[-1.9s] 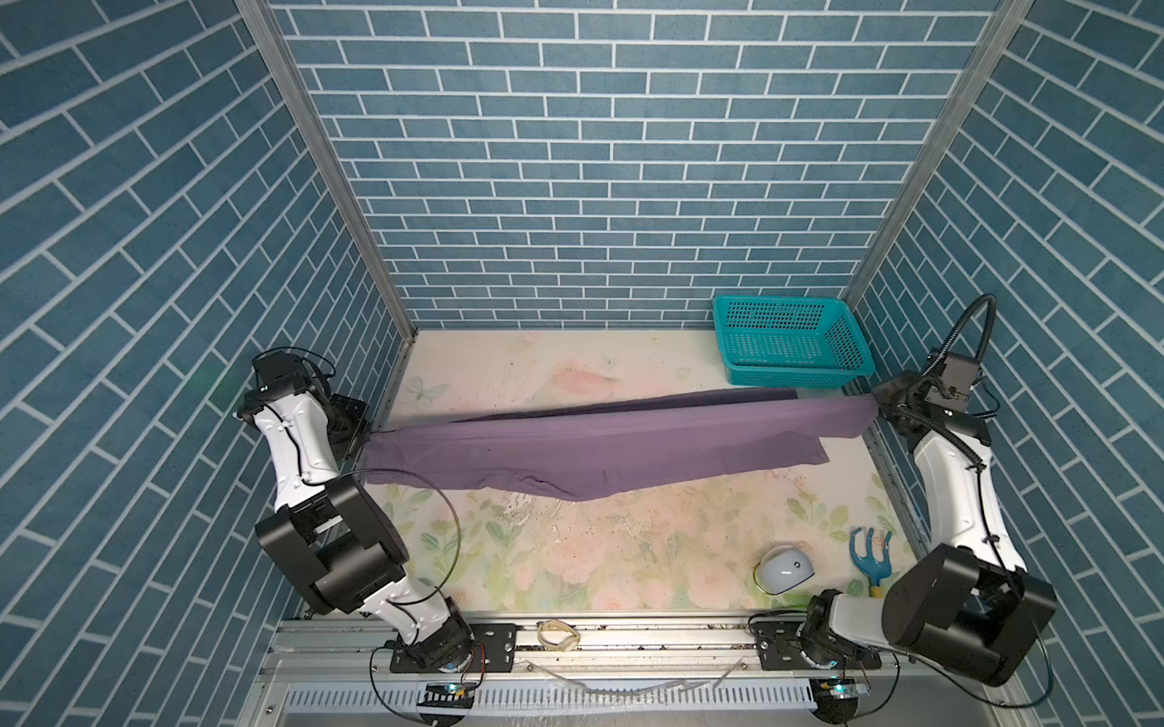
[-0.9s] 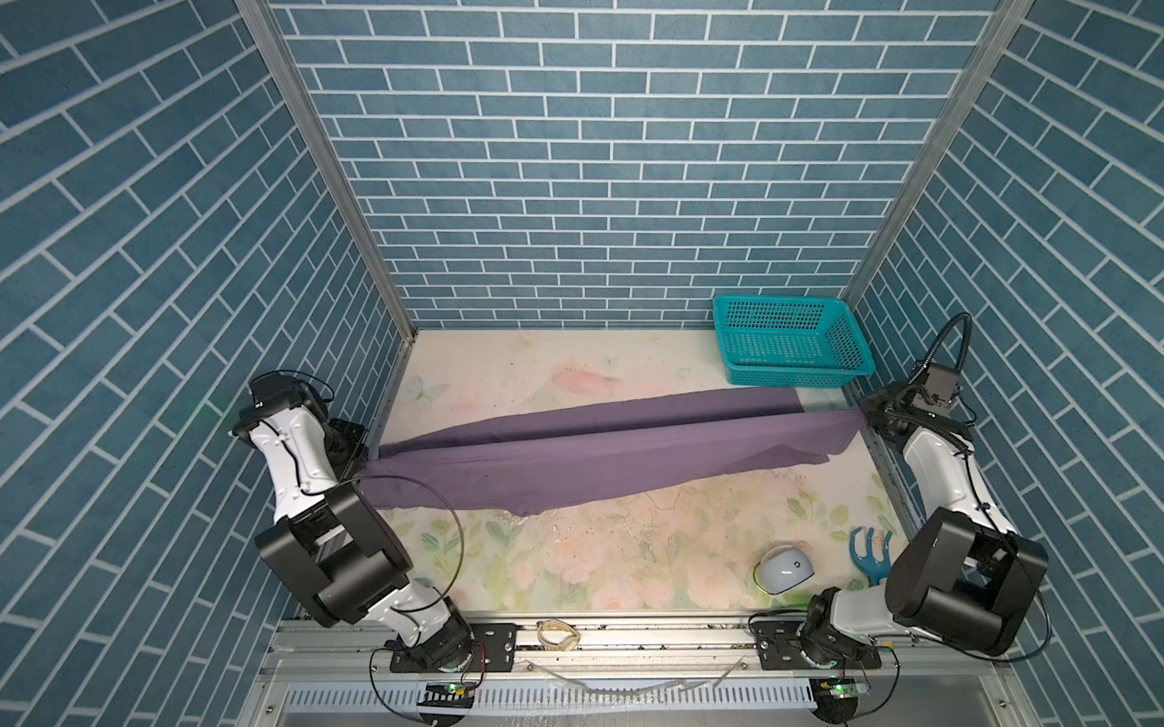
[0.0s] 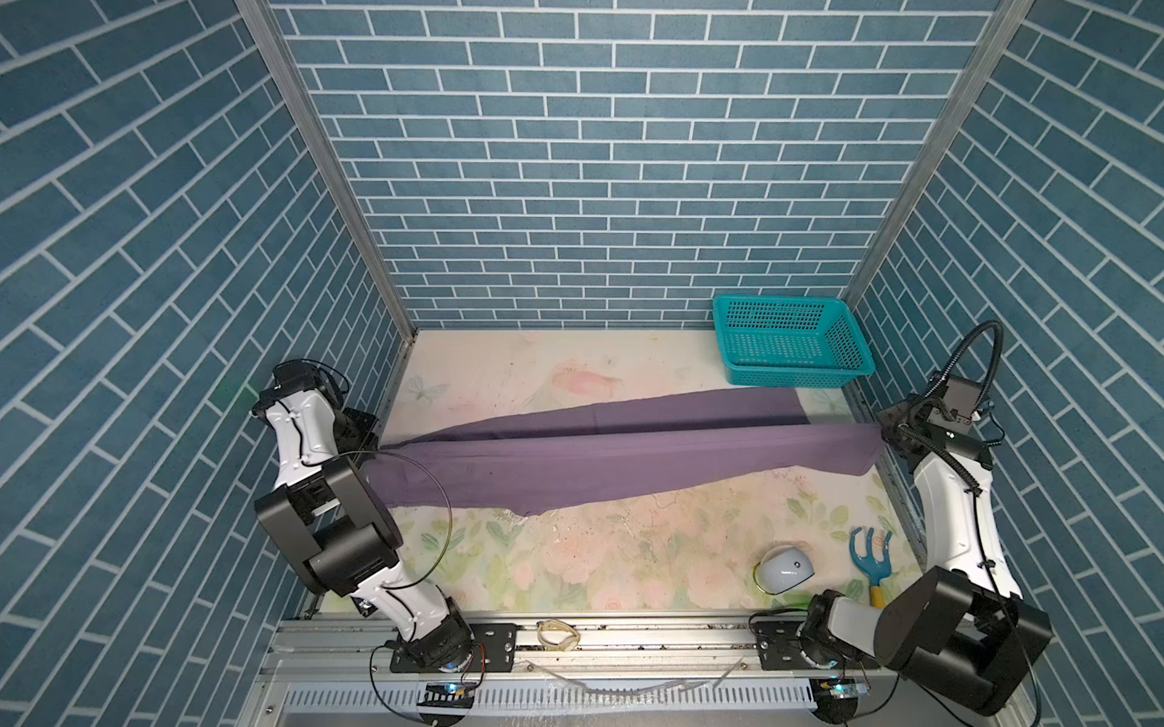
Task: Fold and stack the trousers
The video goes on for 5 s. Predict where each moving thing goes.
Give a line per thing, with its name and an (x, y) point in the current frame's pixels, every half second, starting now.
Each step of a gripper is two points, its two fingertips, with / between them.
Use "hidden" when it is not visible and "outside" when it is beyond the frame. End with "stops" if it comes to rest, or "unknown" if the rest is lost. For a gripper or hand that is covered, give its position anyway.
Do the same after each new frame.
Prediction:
robot's left gripper: (370, 454)/(371, 452) (380, 434)/(381, 432) (389, 434)/(390, 433) (397, 426)/(398, 424) (381, 416)/(394, 394) (409, 404)/(424, 384) (473, 450)/(481, 442) (448, 472)/(455, 464) (467, 436)/(475, 431) (602, 419)/(611, 418) (640, 441)/(647, 440)
robot's right gripper: (903, 424)/(905, 426) (869, 422)/(870, 424) (842, 418)/(843, 420) (825, 393)/(826, 395) (829, 375)/(841, 400) (826, 390)/(836, 410) (805, 435)/(806, 435) (825, 468)/(825, 469) (840, 470)/(858, 494) (805, 458)/(836, 492) (820, 454)/(821, 456)

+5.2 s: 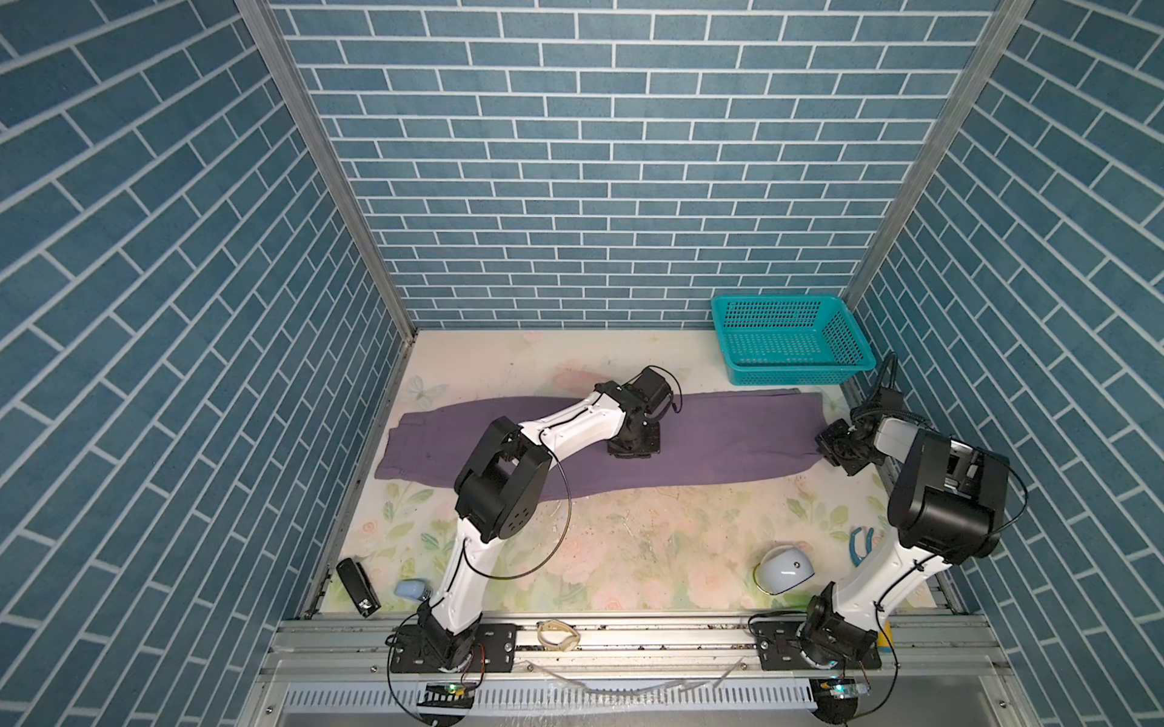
purple trousers: (595, 443) (586, 444) (570, 446) (559, 447) (553, 446) stops
robot's left gripper: (640, 451)/(647, 451) (616, 451)/(619, 450) (533, 459)/(537, 457) (538, 471)/(542, 468) (530, 472)/(544, 461) (547, 446)/(568, 432) (567, 428)/(589, 416) (581, 394)/(581, 394) (521, 413)/(560, 398) (546, 473)/(579, 460) (564, 452)/(567, 451)
robot's right gripper: (818, 450)/(820, 452) (803, 404)/(805, 406) (667, 394)/(669, 394) (627, 433)/(629, 432) (565, 470)/(594, 460) (637, 405)/(671, 408) (678, 434)/(702, 446) stops

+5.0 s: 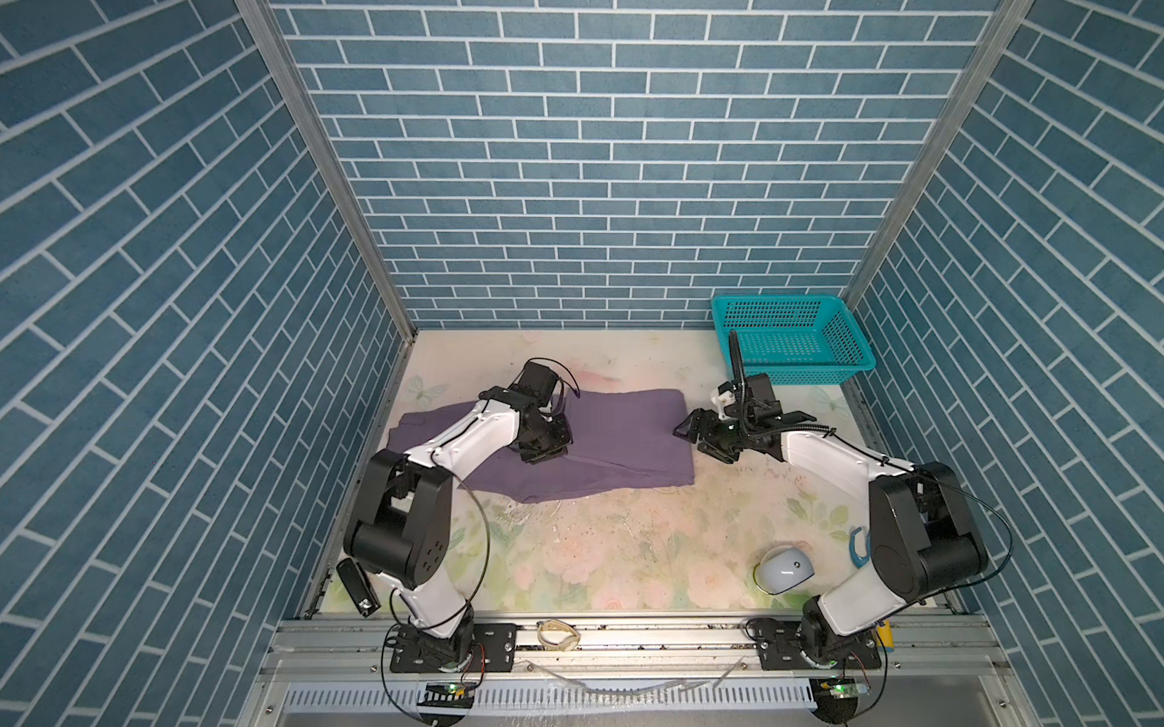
purple trousers: (547, 445) (546, 445) (546, 445) (556, 445) (593, 445) (649, 445) (626, 442) (611, 447) stops
robot's left gripper: (563, 451)/(566, 450) (536, 490)/(566, 474) (549, 462)/(575, 448) (470, 451)/(497, 429) (425, 487)/(448, 460) (460, 493)/(482, 468) (477, 483)/(497, 461) (503, 474)/(523, 455) (505, 473)/(524, 454) (498, 431)/(526, 412) (531, 444)/(556, 431)
robot's right gripper: (675, 432)/(698, 446) (675, 433)/(697, 448) (676, 447)/(696, 457) (680, 456)/(681, 456) (761, 410)/(761, 410) (749, 384)/(750, 385) (627, 393)/(628, 393) (566, 417)/(567, 417) (521, 435)/(536, 434) (601, 406)/(606, 407) (649, 445)/(656, 447)

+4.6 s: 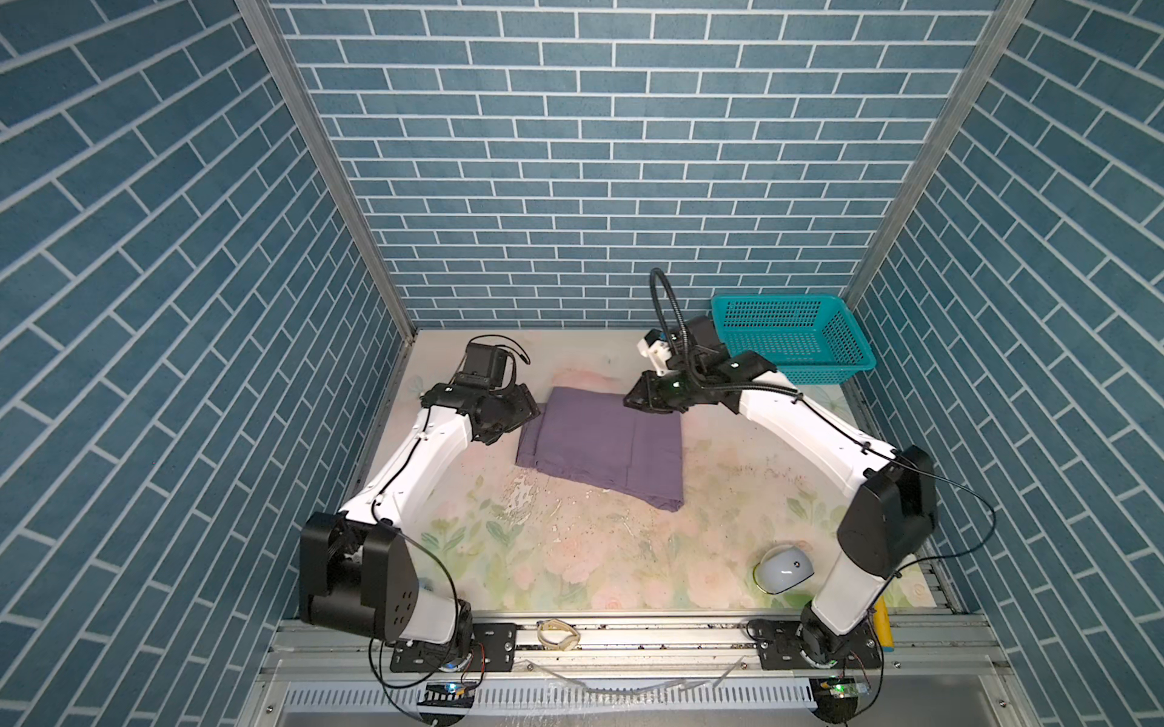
purple trousers: (607, 442) (606, 443) (595, 442) (586, 444) (570, 439) (551, 432) (542, 428) (540, 426) (535, 418) (523, 396) (517, 386)
robot's left gripper: (506, 426)/(535, 408) (534, 442)/(555, 432) (547, 418)/(548, 418) (497, 462)/(529, 439) (549, 441)/(562, 433) (528, 448)/(541, 438) (499, 406)/(521, 392) (548, 465)/(582, 455) (534, 456)/(561, 441) (494, 414)/(516, 395) (513, 430)/(541, 415)
robot's right gripper: (621, 405)/(627, 405) (649, 442)/(655, 444) (651, 441)/(658, 442) (652, 441)/(658, 443) (649, 472)/(650, 472) (629, 472)/(629, 472) (597, 404)/(598, 405) (687, 395)/(690, 396) (696, 400)/(699, 401) (708, 407)/(712, 408) (720, 404)/(724, 406)

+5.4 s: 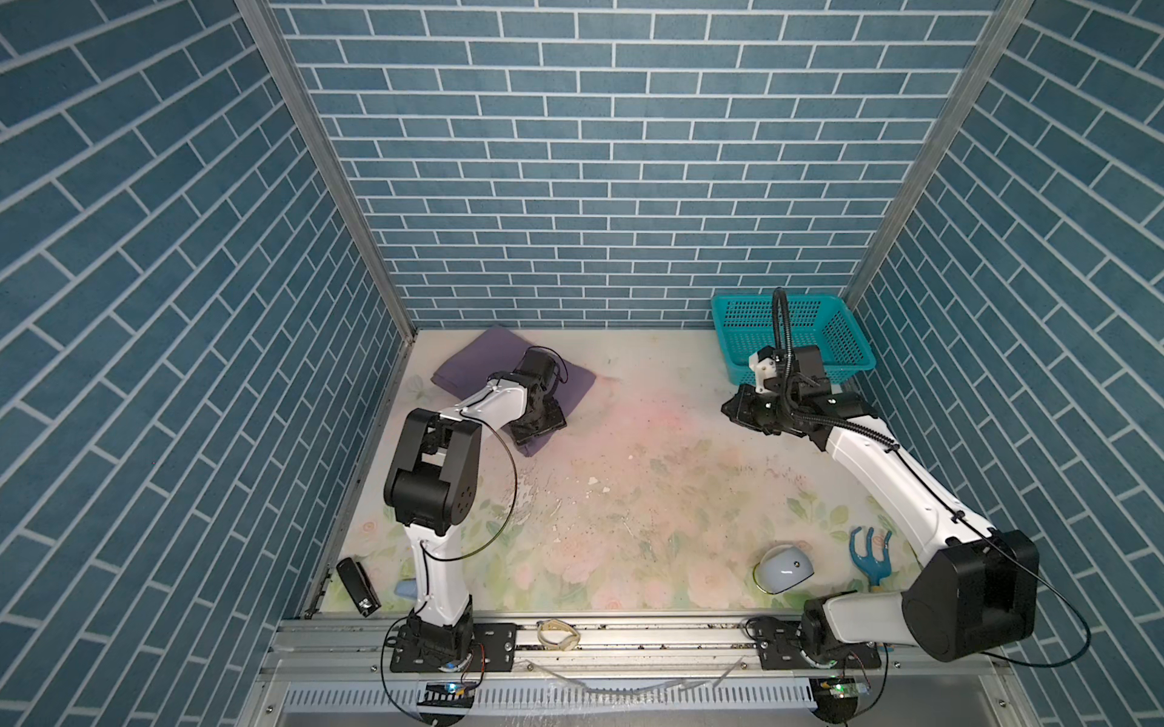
purple trousers: (515, 385) (513, 367) (524, 363) stops
robot's left gripper: (533, 435)/(558, 423) (553, 399)/(576, 386) (579, 380)/(600, 364) (575, 363)/(606, 339) (431, 393)/(475, 363) (395, 468)/(441, 438) (399, 473)/(445, 447) (409, 455)/(454, 435) (430, 430)/(475, 419) (426, 461)/(471, 447) (450, 421)/(495, 419)
robot's right gripper: (723, 408)/(727, 410) (733, 414)/(736, 415) (738, 415)/(741, 417) (762, 407)/(775, 412) (833, 409)/(890, 430) (814, 450)/(865, 469) (812, 458)/(861, 477) (811, 454)/(859, 474) (801, 423)/(847, 440) (783, 437)/(828, 448) (778, 430)/(822, 438)

